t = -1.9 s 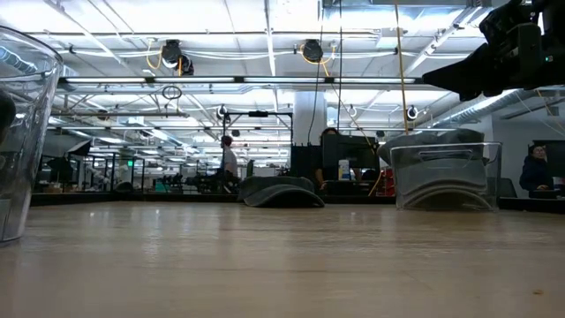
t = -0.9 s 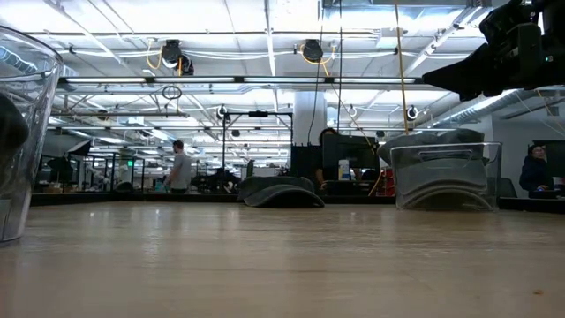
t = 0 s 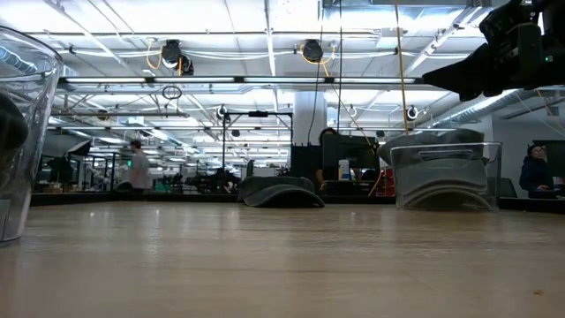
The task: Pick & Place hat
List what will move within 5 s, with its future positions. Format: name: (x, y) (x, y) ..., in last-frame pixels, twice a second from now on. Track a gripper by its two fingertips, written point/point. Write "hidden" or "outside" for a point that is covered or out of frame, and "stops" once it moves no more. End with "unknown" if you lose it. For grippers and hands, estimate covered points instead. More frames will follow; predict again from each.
grey baseball cap: (281, 192) (281, 192) (281, 192) (281, 192) (281, 192) (281, 192) (281, 192) (281, 192) (281, 190) (281, 183) (281, 175)
clear plastic bin: (21, 133) (23, 134) (37, 140) (54, 147) stops
dark grey baseball cap: (10, 138) (13, 142) (25, 145) (37, 140) stops
robot's left gripper: outside outside outside outside outside (84, 14)/(84, 6) (235, 64)/(241, 55) (266, 125)/(273, 121) (277, 173)/(287, 170) (272, 180)/(279, 180) (276, 180)/(276, 180)

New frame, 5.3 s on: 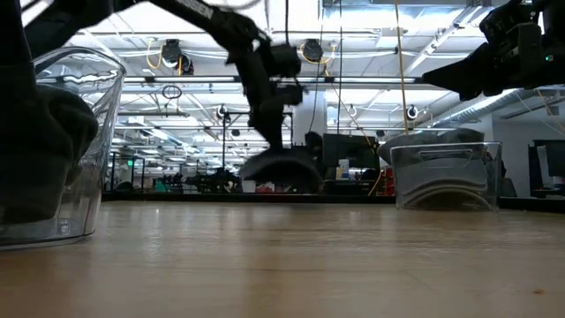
grey baseball cap: (282, 170) (284, 128) (287, 85) (289, 48) (290, 37) (275, 30) (205, 24) (80, 6) (34, 29) (11, 95) (7, 139)
dark grey baseball cap: (37, 141) (37, 141) (37, 141) (37, 141) (37, 141) (37, 141) (37, 141) (37, 141) (37, 143) (37, 152) (34, 155)
robot's left gripper: (279, 153)/(279, 153) (280, 68)/(280, 68) (276, 40)/(276, 40) (279, 34)/(279, 34) (280, 23)/(280, 23) (269, 16)/(269, 15) (201, 4)/(201, 4) outside outside outside outside

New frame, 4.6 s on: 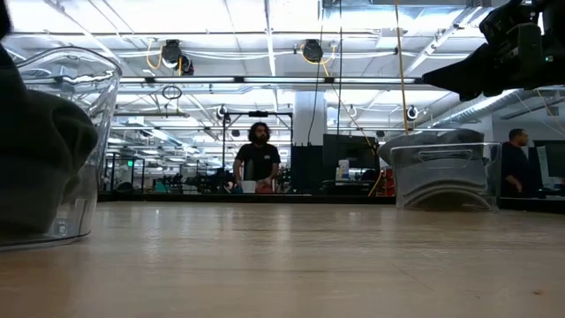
grey baseball cap: (7, 110) (7, 146) stops
robot's left gripper: outside outside outside outside outside outside (135, 21)/(133, 18) (130, 47)/(129, 45) (141, 85)/(140, 84) (141, 87)/(140, 85) (139, 105)/(138, 103)
robot's right gripper: (423, 84)/(423, 84) (423, 84)/(423, 84) (423, 84)/(423, 84) (423, 84)/(423, 84) (423, 84)/(423, 84) (423, 84)/(423, 84) (423, 84)/(423, 84) (423, 71)/(423, 71) (436, 88)/(436, 88) (448, 95)/(448, 95) (461, 86)/(461, 86)

